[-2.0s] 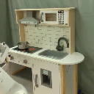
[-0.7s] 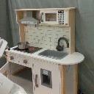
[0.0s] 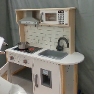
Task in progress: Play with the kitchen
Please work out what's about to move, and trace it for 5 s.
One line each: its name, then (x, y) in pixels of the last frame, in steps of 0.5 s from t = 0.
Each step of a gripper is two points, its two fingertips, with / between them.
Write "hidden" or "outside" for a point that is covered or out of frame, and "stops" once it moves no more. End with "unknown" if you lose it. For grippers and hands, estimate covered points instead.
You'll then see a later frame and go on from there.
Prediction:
white robot gripper: (7, 45)/(5, 53) (4, 42)/(3, 50) outside outside outside outside outside outside outside outside outside

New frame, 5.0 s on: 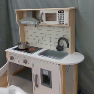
white robot gripper: outside (0, 36)/(2, 39) (0, 35)/(4, 38) (2, 32)/(9, 34) (6, 28)/(14, 29) (11, 24)/(19, 26) (17, 22)/(26, 24) (24, 22)/(32, 23) (30, 22)/(38, 23) (33, 20)/(41, 21) (36, 18)/(43, 19)

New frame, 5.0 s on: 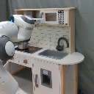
white toy microwave door: (54, 17) (54, 17) (54, 17) (54, 17) (54, 17) (54, 17) (53, 17) (53, 17) stops
white robot gripper: (36, 18)/(43, 19) (39, 18)/(46, 18) (40, 17)/(46, 17) (41, 17)/(44, 17) (41, 17)/(43, 17) (41, 18)/(42, 18) (40, 18)/(42, 18) (39, 18)/(41, 19) (38, 19)/(40, 19) (36, 19)/(42, 19) (37, 15)/(44, 16)

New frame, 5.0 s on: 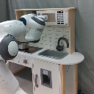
white robot gripper: (37, 15)/(44, 16) (34, 13)/(41, 14) (30, 12)/(38, 13) (28, 10)/(36, 12) (25, 8)/(33, 11) (21, 6)/(30, 9) (18, 4)/(27, 8) (16, 4)/(25, 8) (15, 4)/(23, 9) (14, 5)/(22, 10) (13, 5)/(21, 10)

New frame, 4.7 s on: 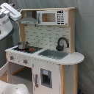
white robot gripper: (14, 5)/(22, 10) (13, 4)/(21, 11) (12, 4)/(20, 11) (11, 4)/(19, 12) (11, 5)/(19, 13) (12, 6)/(19, 15) (14, 7)/(21, 16) (18, 9)/(24, 18) (22, 10)/(27, 19) (25, 11)/(29, 20) (28, 12)/(31, 21)

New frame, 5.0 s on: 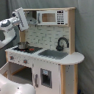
white robot gripper: (28, 12)/(31, 21) (33, 16)/(34, 20) (38, 16)/(39, 20) (44, 16)/(44, 19) (45, 16)/(45, 19) (45, 17)/(45, 18) (44, 17)/(44, 19) (44, 18)/(44, 19) (44, 17)/(44, 19) (44, 17)/(44, 19) (44, 18)/(44, 20)

